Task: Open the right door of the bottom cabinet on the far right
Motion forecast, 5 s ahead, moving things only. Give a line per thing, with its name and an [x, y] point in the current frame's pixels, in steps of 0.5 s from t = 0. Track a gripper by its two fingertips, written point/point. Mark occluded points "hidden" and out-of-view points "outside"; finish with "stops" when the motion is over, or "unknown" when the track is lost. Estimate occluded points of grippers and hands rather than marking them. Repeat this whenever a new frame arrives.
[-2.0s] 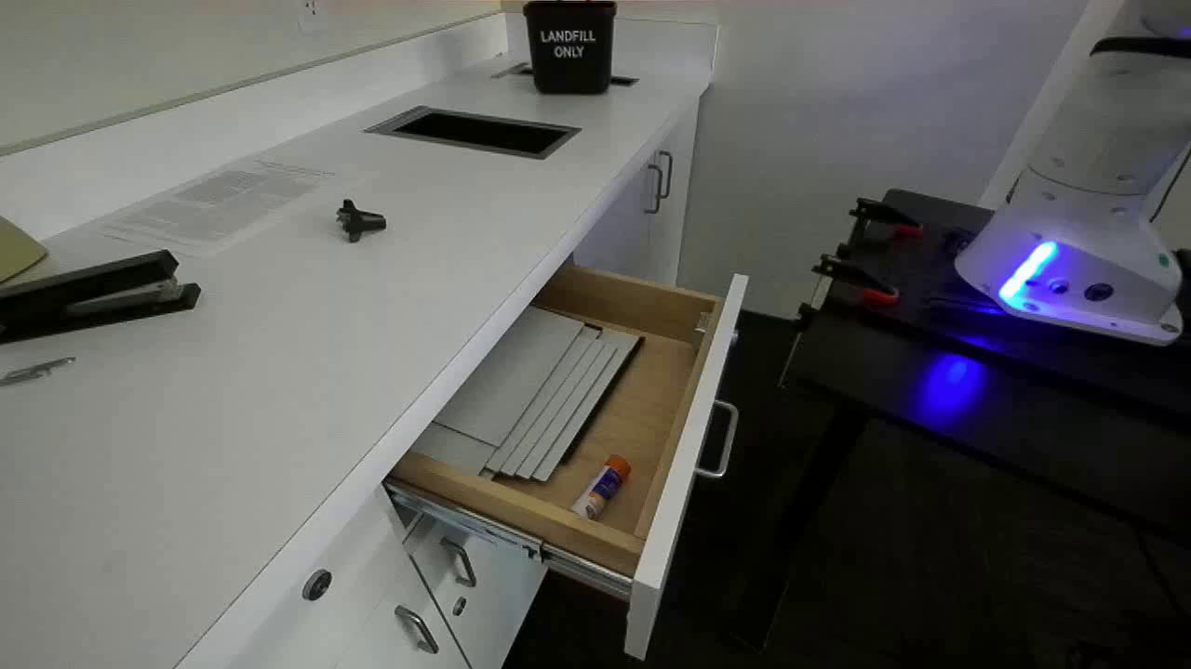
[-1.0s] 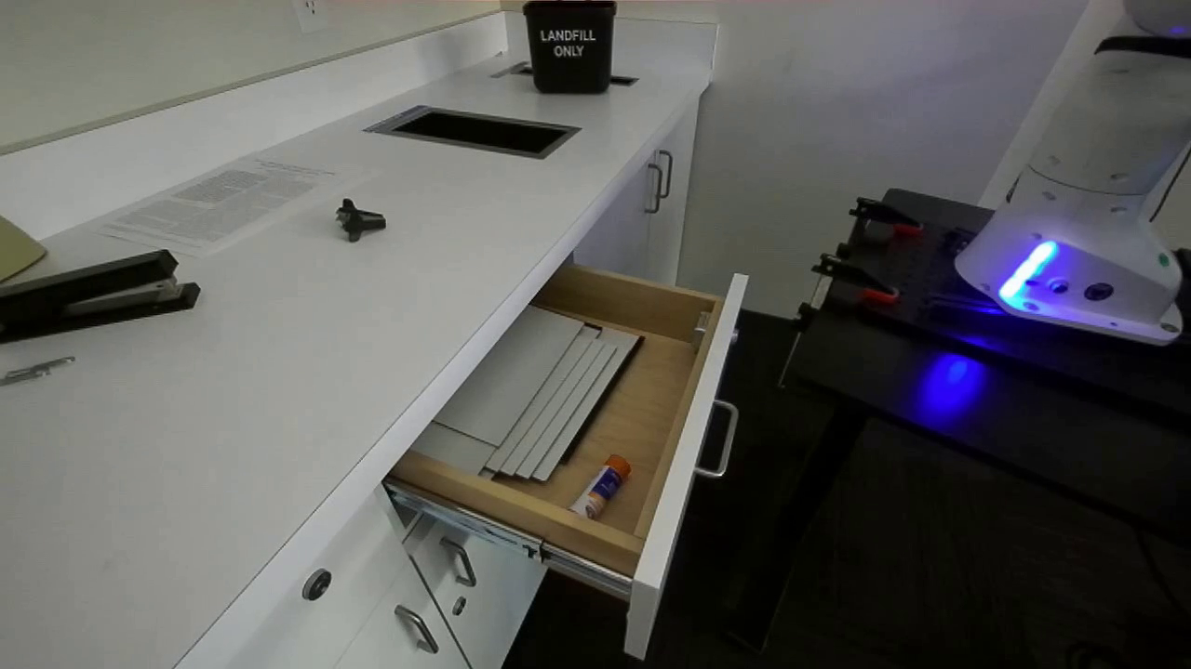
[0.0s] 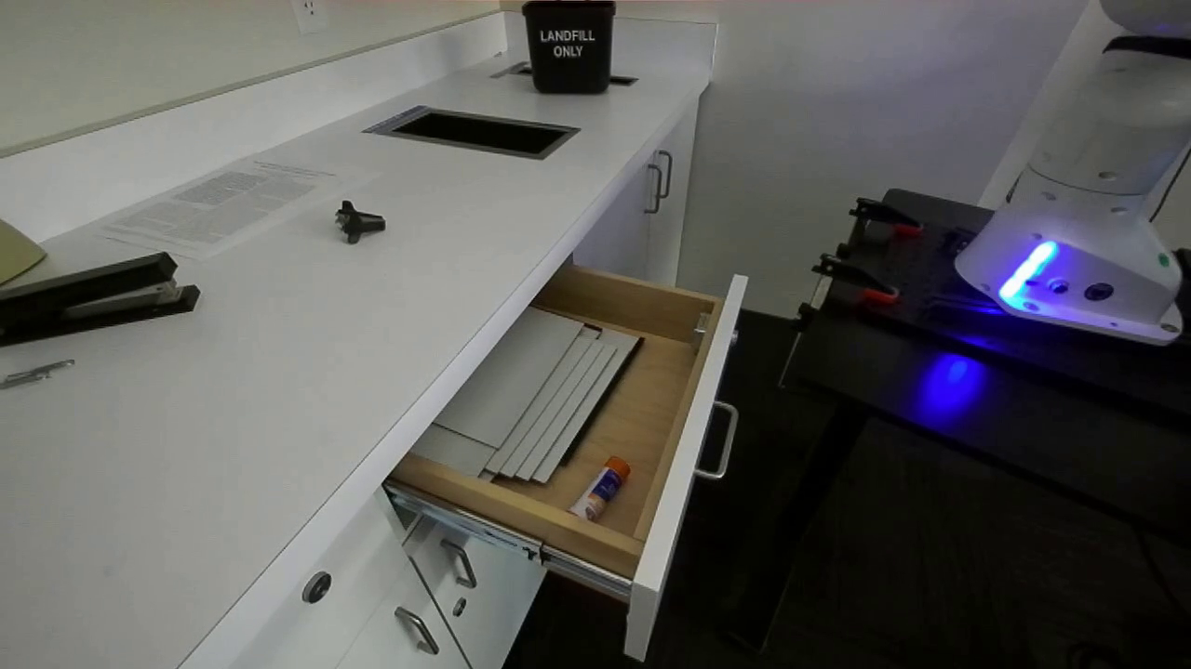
gripper: outside [876, 43]/[828, 27] [825, 92]/[788, 65] [805, 95]/[775, 65] [796, 115]/[769, 88] [769, 157]/[752, 136] [760, 176]/[746, 155] [743, 179]/[731, 158] [713, 190]/[702, 168] [704, 176]/[693, 154] [700, 178]/[690, 157]

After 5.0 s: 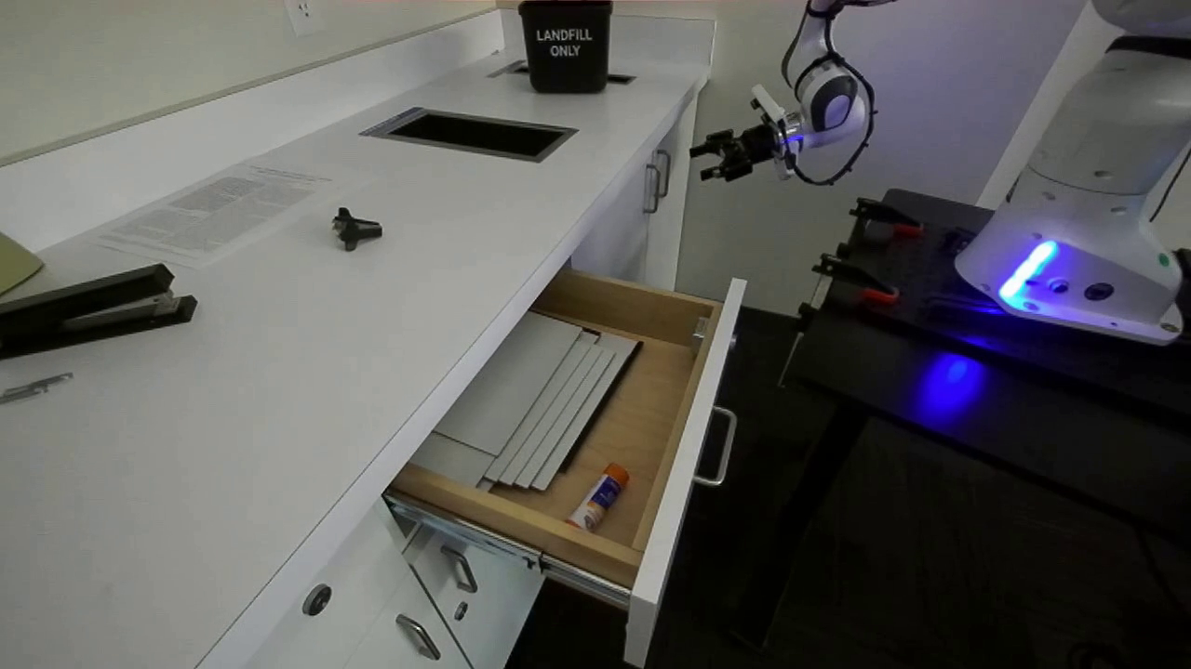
white cabinet door: [670, 208] [670, 208] [670, 208] [670, 208] [680, 211] [698, 216] [717, 221] stops
gripper: [700, 178]/[690, 157] [682, 179]/[675, 157] [668, 180]/[664, 163] [663, 179]/[662, 174] [666, 178]/[665, 175] [703, 181]/[702, 178] [782, 178]/[781, 176] [822, 168]/[819, 165] [823, 166]/[806, 153] [826, 150]/[801, 131] [842, 98]/[814, 77]

